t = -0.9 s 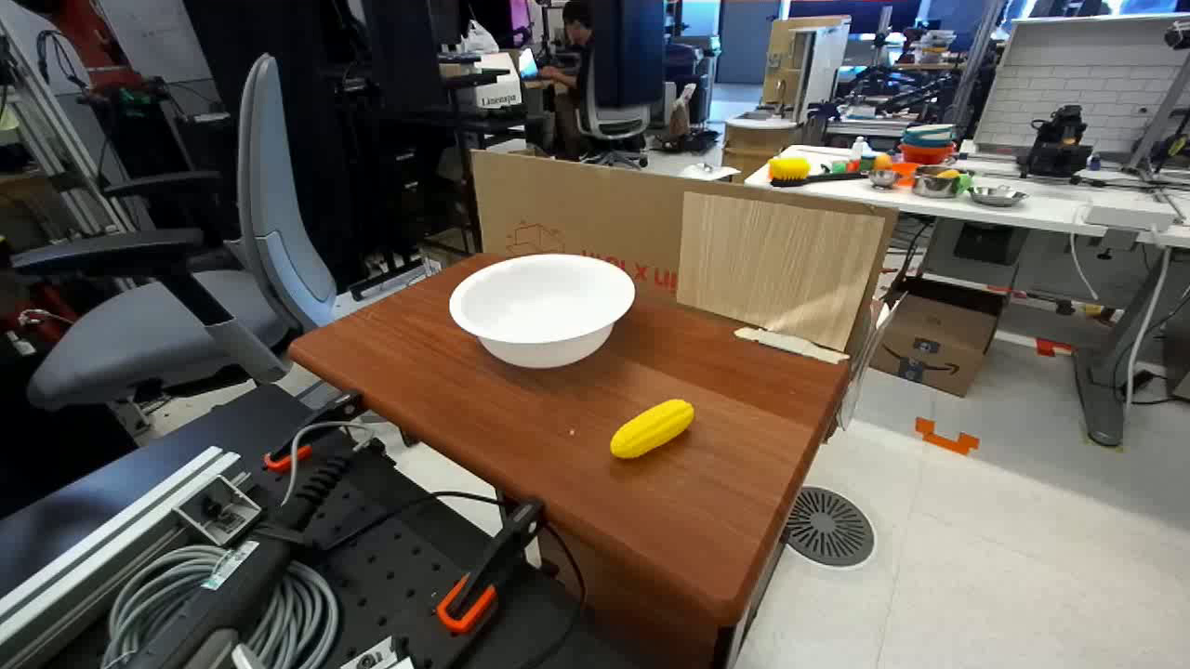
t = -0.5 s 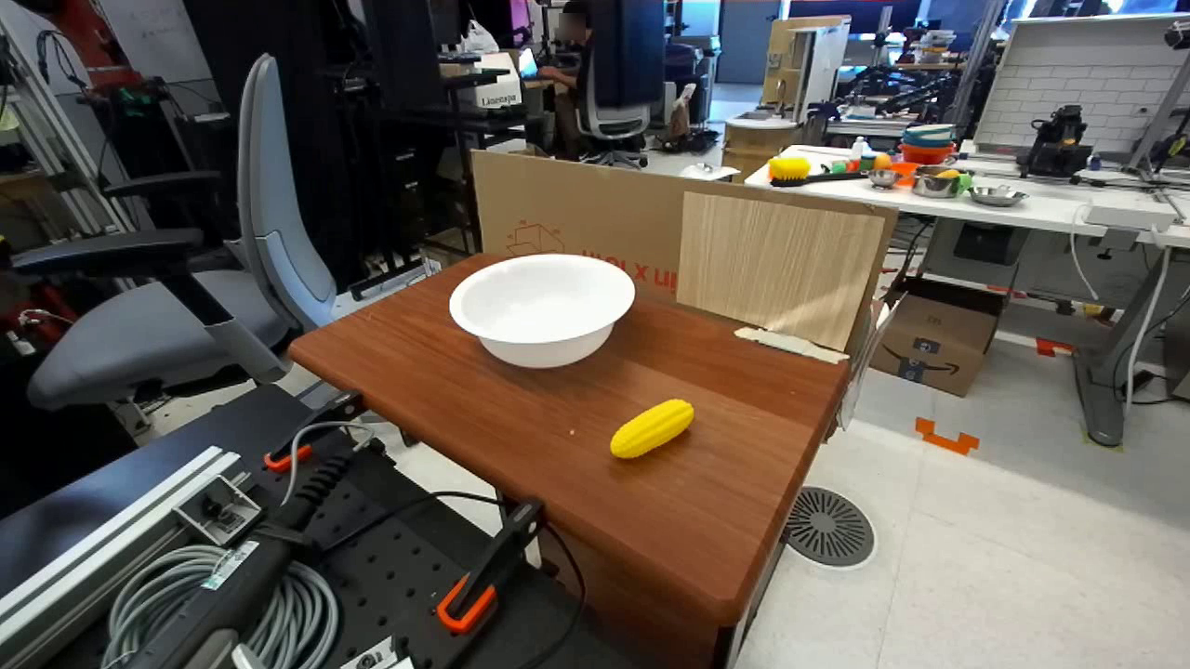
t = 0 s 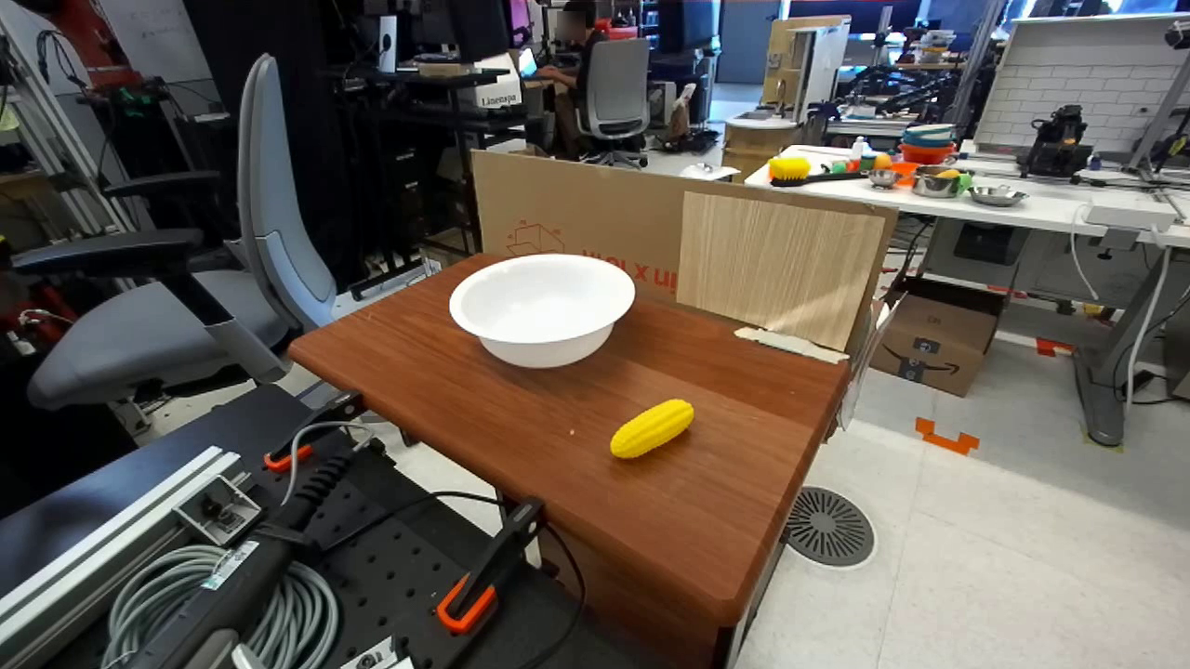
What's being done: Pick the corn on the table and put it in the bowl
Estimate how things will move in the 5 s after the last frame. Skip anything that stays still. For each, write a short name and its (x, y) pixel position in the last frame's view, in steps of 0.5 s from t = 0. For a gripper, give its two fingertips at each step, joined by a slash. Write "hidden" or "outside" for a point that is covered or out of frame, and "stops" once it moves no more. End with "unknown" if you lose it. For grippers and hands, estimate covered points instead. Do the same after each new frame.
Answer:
yellow toy corn: (653, 427) (653, 427) (653, 427) (653, 427) (653, 427) (653, 427) (653, 427) (663, 435) (681, 440) (697, 428) (671, 301)
gripper: (684, 49)/(493, 60) (714, 44)/(586, 24) (745, 185)/(644, 142) (756, 273)/(662, 224) (712, 320)/(625, 281) (724, 407)/(635, 367) (711, 427)/(629, 392) (716, 449)/(639, 415) (702, 459)/(668, 442) (708, 443)/(684, 432) (679, 302)/(656, 296)

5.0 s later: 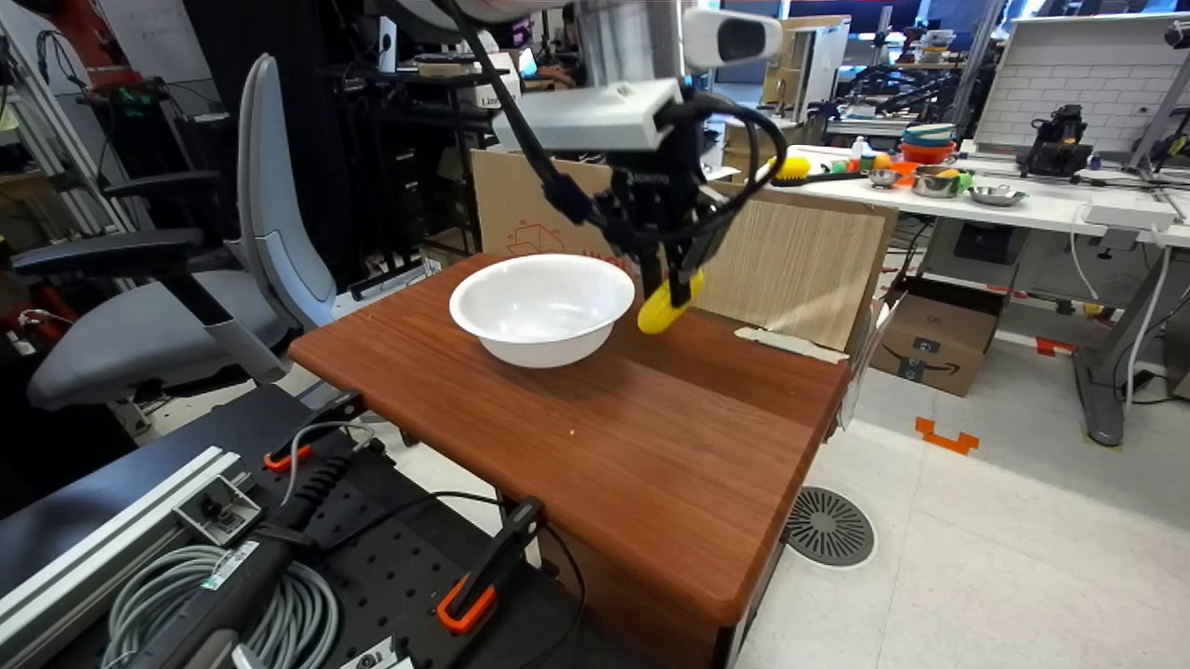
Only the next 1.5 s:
yellow toy corn: (671, 301) (550, 228) (528, 239) (557, 266)
gripper: (679, 302)/(656, 296) (549, 209)/(527, 206) (534, 241)/(513, 237) (566, 272)/(547, 267)

